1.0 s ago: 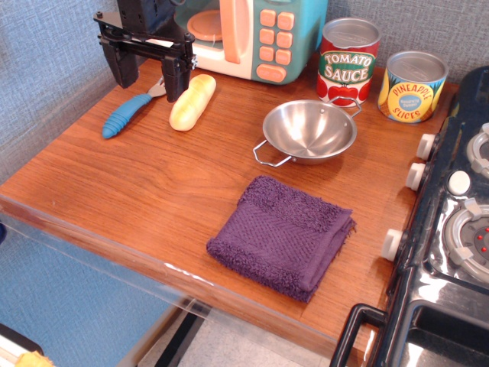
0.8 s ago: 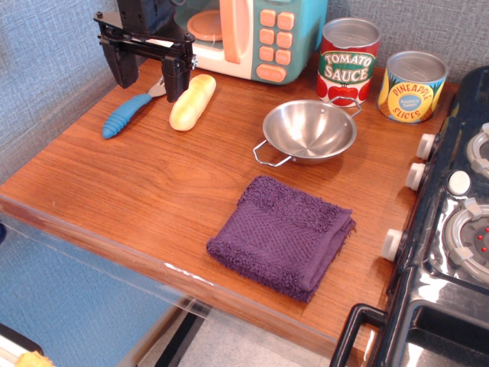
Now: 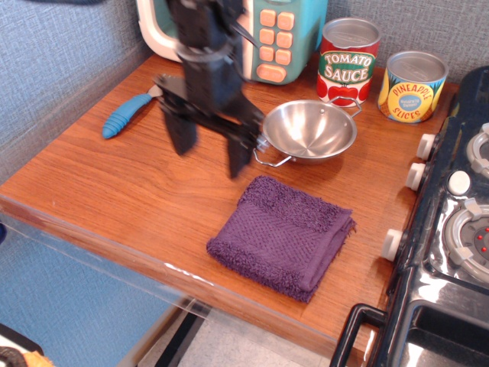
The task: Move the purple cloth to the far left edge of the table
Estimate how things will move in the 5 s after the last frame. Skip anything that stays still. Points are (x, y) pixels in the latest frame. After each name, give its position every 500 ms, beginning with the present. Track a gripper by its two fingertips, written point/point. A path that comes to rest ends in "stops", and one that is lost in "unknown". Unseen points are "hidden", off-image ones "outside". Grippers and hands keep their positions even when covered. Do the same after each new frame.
purple cloth: (281, 237) (281, 237) (281, 237) (281, 237) (277, 233) (271, 230) (246, 213) (184, 185) (144, 179) (130, 182) (123, 190)
black robot gripper: (183, 154)/(235, 177) (219, 193)/(274, 218) (248, 220)/(305, 248) (251, 222)/(304, 249) (246, 222)/(294, 248) (242, 220)/(289, 246) (217, 206)/(261, 230) (157, 180)/(197, 200) (118, 172)/(155, 190) (98, 161)/(137, 179) (83, 144)/(126, 162)

